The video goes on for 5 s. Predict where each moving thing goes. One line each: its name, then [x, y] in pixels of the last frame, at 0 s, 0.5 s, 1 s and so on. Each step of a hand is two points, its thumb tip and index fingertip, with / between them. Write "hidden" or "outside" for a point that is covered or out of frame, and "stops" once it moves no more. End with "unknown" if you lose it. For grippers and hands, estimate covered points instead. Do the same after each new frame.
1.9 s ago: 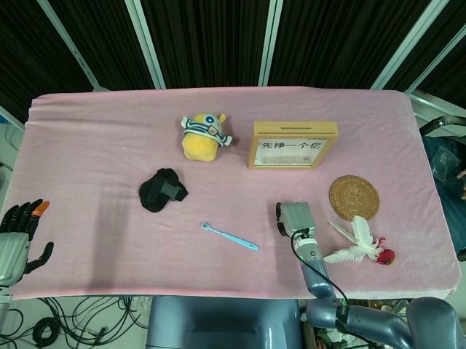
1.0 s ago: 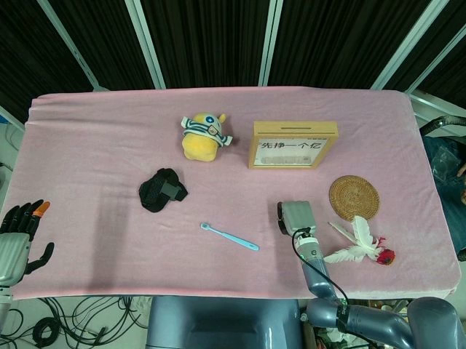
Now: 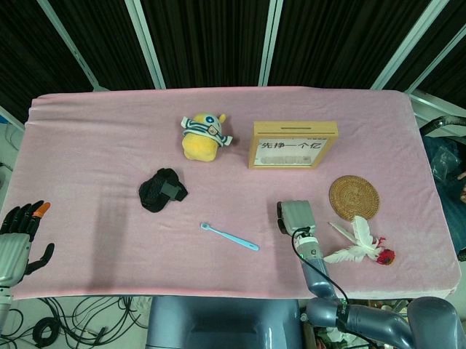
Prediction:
small silver coin: hidden [278, 214] [290, 193] [295, 165] [291, 138] [291, 125] [292, 127] hidden hidden hidden hidden
right robot hand: [280, 220]/[280, 217] [276, 215]/[276, 212] [288, 195]/[288, 190] [293, 167]/[293, 163] [290, 140]/[289, 136] [290, 127]/[290, 123] [291, 129]/[291, 124] [293, 129]/[292, 125] [294, 128]/[291, 116] [303, 141]/[299, 115] [360, 188]/[364, 149]

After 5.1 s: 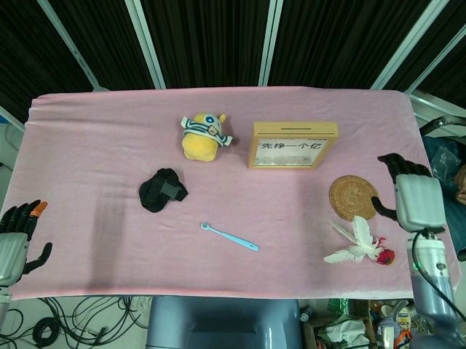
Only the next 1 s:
left robot hand: [49, 244]/[45, 203] [53, 244]/[51, 203] [62, 249]/[64, 210]
right robot hand: [374, 198]/[379, 158] [381, 254]/[386, 216] [381, 255]/[387, 215]

